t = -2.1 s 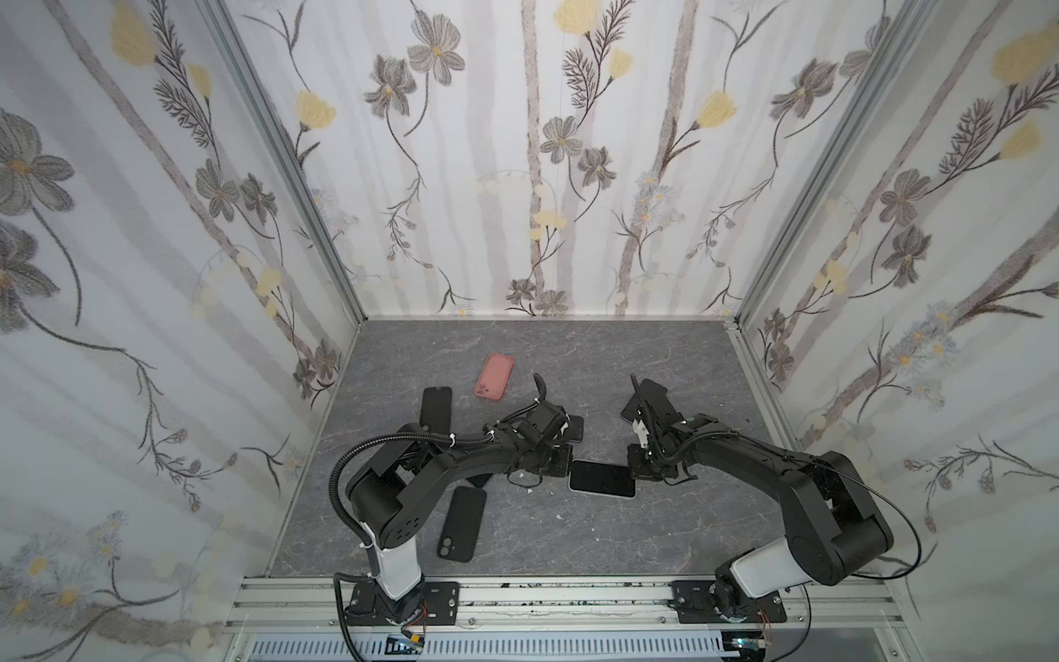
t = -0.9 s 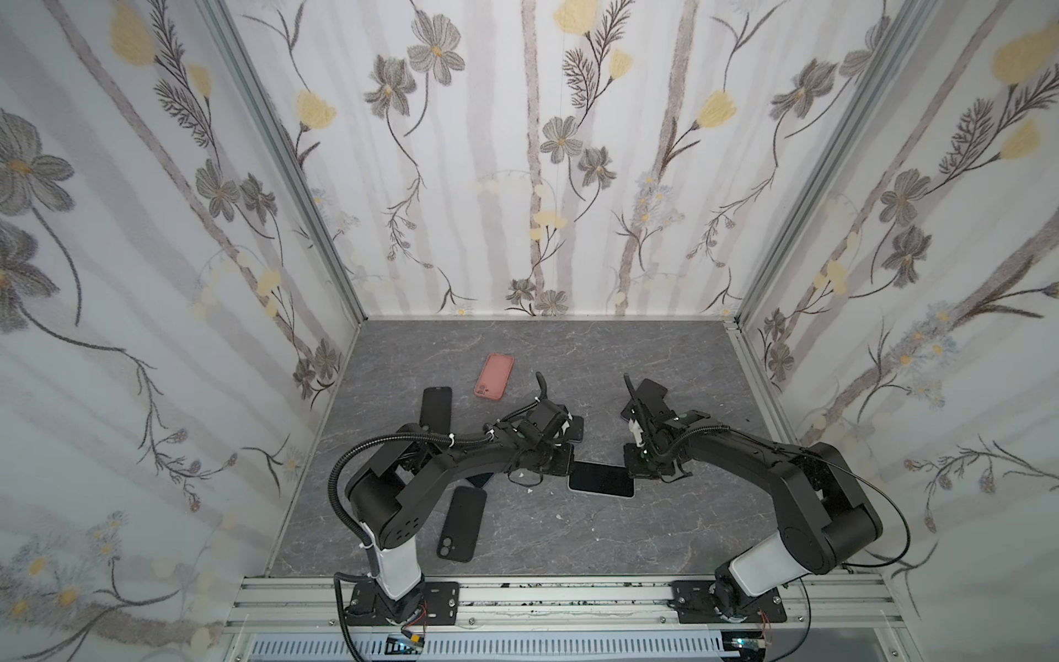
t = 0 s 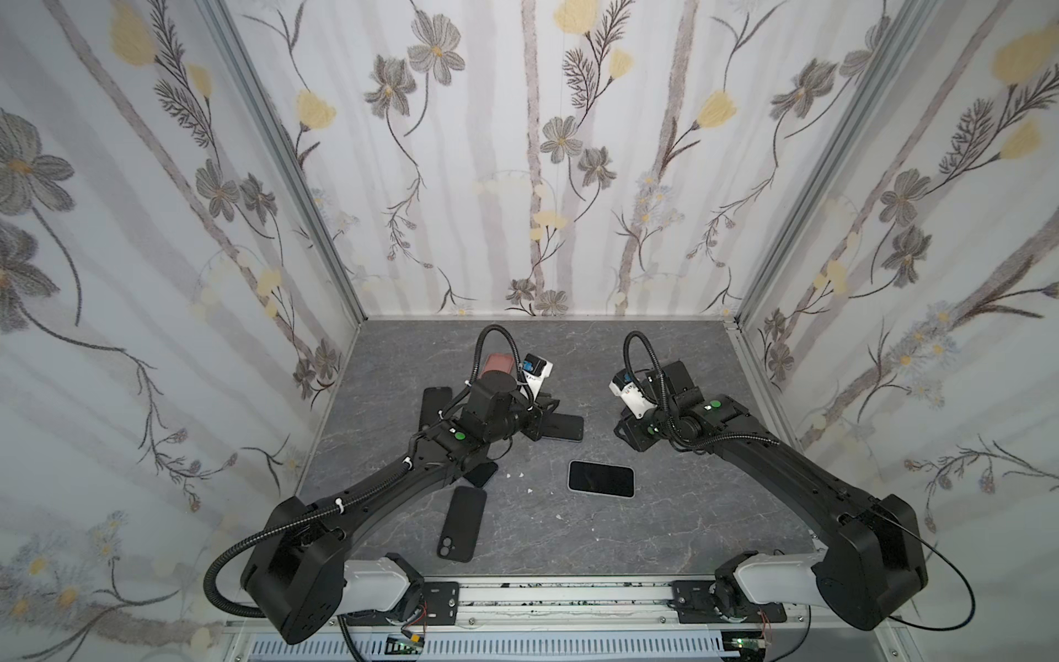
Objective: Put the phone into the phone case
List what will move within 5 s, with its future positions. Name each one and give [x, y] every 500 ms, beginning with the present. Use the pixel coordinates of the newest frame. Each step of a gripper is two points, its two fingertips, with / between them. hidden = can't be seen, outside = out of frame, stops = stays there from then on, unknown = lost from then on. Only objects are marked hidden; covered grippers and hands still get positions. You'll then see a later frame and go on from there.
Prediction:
phone in light-edged case: [601, 478] [601, 478] [601, 478] [601, 478] [601, 478] [606, 476] [612, 473] [619, 472] [647, 474] [685, 466] [703, 452]
robot's left gripper: [550, 398]/[557, 402] [534, 403]/[546, 416] [530, 400]/[551, 432] [533, 408]/[552, 450] [535, 414]/[552, 458] stops
robot's right gripper: [615, 433]/[629, 423] [612, 462]/[632, 428] [610, 474]/[622, 437] [608, 481]/[618, 443] [598, 488]/[606, 451] [595, 497]/[601, 460] [596, 490]/[605, 462] [603, 473]/[626, 457] [630, 469]/[660, 469] [671, 455]/[703, 467] [688, 435]/[721, 448]

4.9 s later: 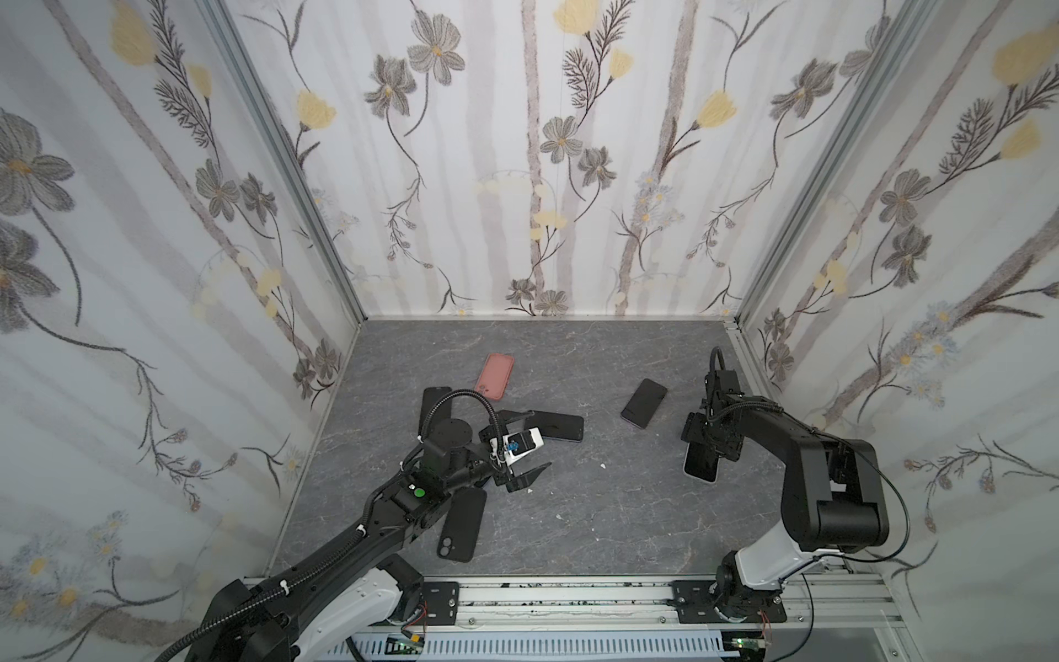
black phone case: [462, 523] [462, 523] [462, 523] [462, 523] [462, 523] [490, 521] [542, 506] [573, 495] stops
robot's left gripper: [531, 416]/[548, 461] [528, 413]/[546, 457] [498, 366]/[532, 389] [478, 468]/[509, 461] [477, 504]/[506, 493] [510, 506]/[539, 501] [568, 493]/[594, 501] [597, 488]/[621, 507] [537, 488]/[565, 494] [528, 505]/[541, 505] [536, 496]/[544, 495]
robot's right gripper: [689, 438]/[721, 451] [684, 417]/[721, 430] [637, 383]/[673, 389] [639, 397]/[675, 402] [650, 413]/[685, 419] [650, 412]/[685, 418] [654, 409]/[688, 415] [662, 410]/[698, 417] [648, 406]/[684, 417] [636, 405]/[670, 417] [637, 408]/[671, 419]

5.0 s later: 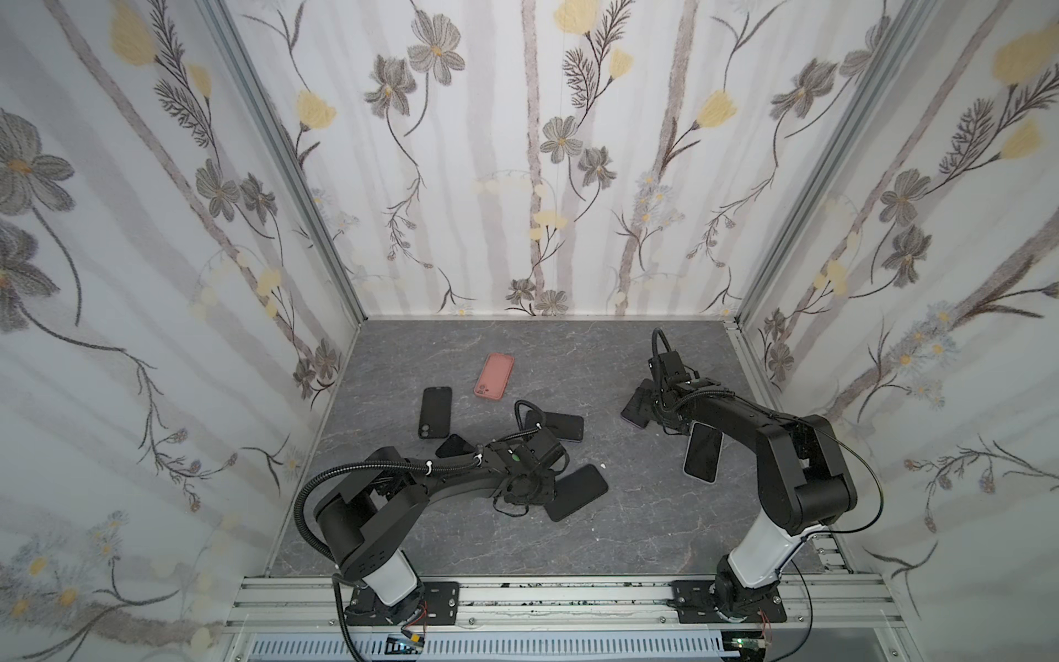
robot's left gripper: [536, 496]/[544, 495] [543, 473]/[548, 474] [545, 464]/[550, 466] [549, 468]/[551, 469] [546, 463]/[560, 474] [530, 422]/[555, 438] [515, 404]/[543, 420] [516, 401]/[544, 417] [513, 400]/[542, 415] [514, 393]/[543, 407] [521, 383]/[551, 393]
robot's right gripper: [637, 408]/[671, 419] [640, 408]/[675, 419] [643, 406]/[677, 417] [640, 408]/[674, 418] [635, 402]/[671, 414] [627, 396]/[661, 412] [626, 402]/[658, 416] [628, 402]/[656, 413] [628, 407]/[653, 415] [625, 419]/[650, 423] [623, 423]/[649, 423]

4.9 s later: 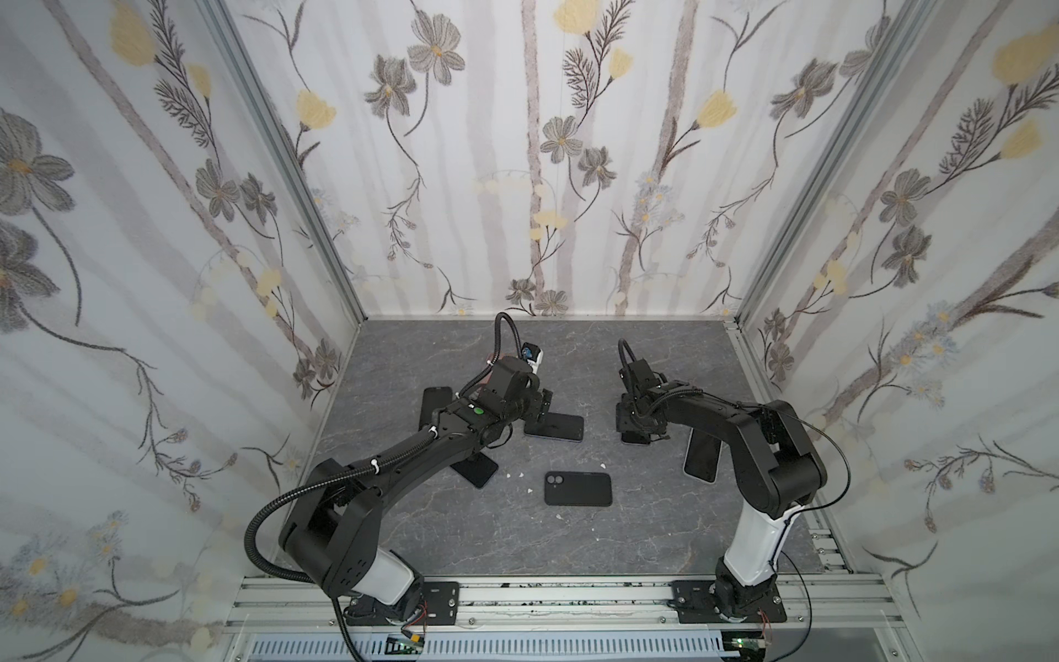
black phone with glossy screen: [637, 417] [635, 413] [633, 404] [623, 390] [611, 381] [606, 383] [600, 378] [589, 355] [583, 314] [580, 281] [577, 275]
robot's left gripper: [519, 385]/[549, 395] [530, 377]/[559, 384] [539, 363]/[567, 367] [558, 356]/[584, 358] [574, 361]/[591, 361] [588, 363]/[590, 363] [585, 360]/[585, 359] [568, 338]/[569, 337] [550, 300]/[551, 299] [536, 272]/[536, 272] [529, 268]/[529, 268]
robot's right gripper: [623, 423]/[648, 424] [624, 419]/[649, 418] [623, 413]/[649, 412] [611, 401]/[636, 397] [596, 396]/[621, 387] [594, 399]/[619, 389] [594, 396]/[620, 386] [610, 356]/[650, 350] [646, 334]/[674, 335] [627, 327]/[638, 324] [614, 318]/[618, 315]

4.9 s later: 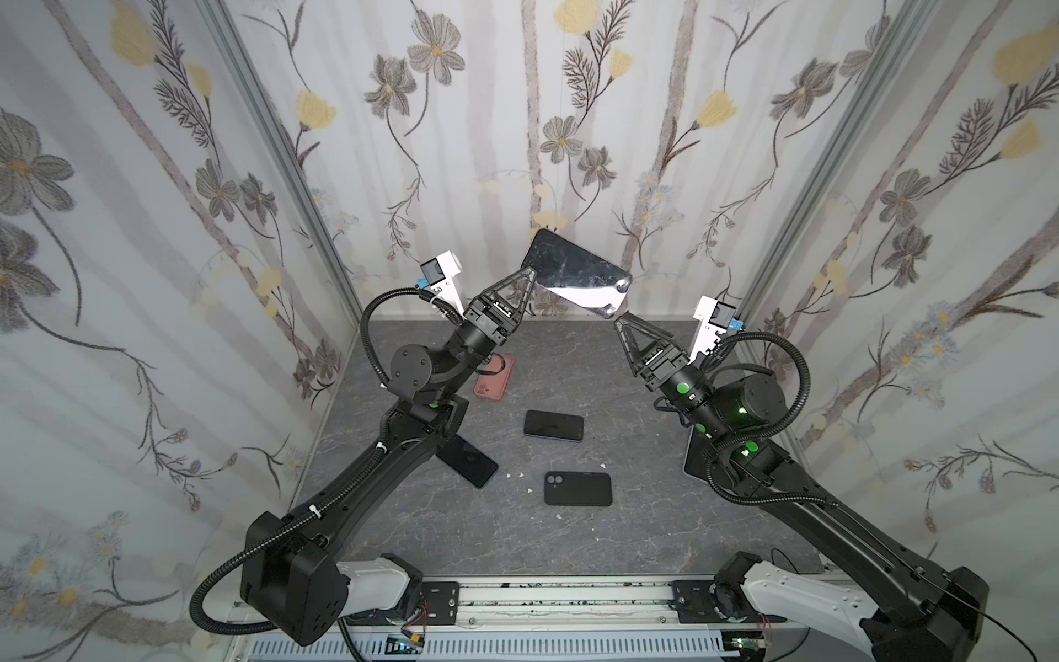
black phone with glossy screen: [577, 273] [574, 281] [577, 287] [582, 293] [587, 300] [596, 304] [602, 329] [602, 370] [597, 415] [592, 456] [588, 468]
robot's left gripper: [529, 267]/[529, 267] [528, 276]/[528, 276] [528, 279]/[528, 280] [531, 285]/[531, 285] [524, 287]/[525, 289] [514, 292]/[523, 291] [506, 310]/[521, 307] [508, 341]/[528, 338] [511, 383]/[531, 380] [512, 434]/[531, 428] [520, 457]/[538, 449]
robot's right gripper: [616, 321]/[621, 317] [610, 305]/[611, 302] [605, 302]/[605, 301] [608, 309]/[608, 309] [615, 314]/[615, 313] [624, 317]/[624, 317] [625, 336]/[626, 337] [623, 376]/[624, 376] [618, 421]/[619, 422] [610, 458]/[611, 459] [604, 468]/[605, 469]

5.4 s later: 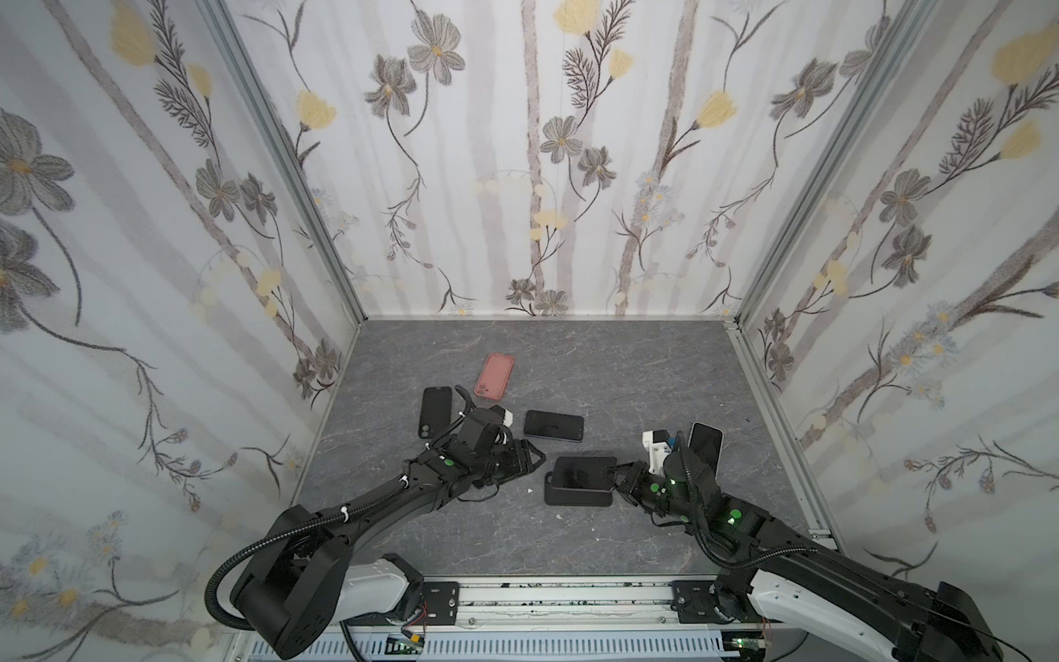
robot's left gripper: [526, 466]/[544, 458] [531, 474]/[550, 466] [536, 483]/[555, 476] [539, 485]/[555, 479] [544, 489]/[558, 485] stops
robot's right gripper: [601, 472]/[602, 473] [599, 478]/[600, 479] [594, 481]/[595, 482] [594, 481]/[595, 482] [596, 484]/[597, 485] [597, 486]/[598, 487] [600, 491]/[607, 495] [599, 489]/[619, 498] [610, 499]/[628, 506] [609, 507]/[617, 510] [608, 503]/[617, 505]

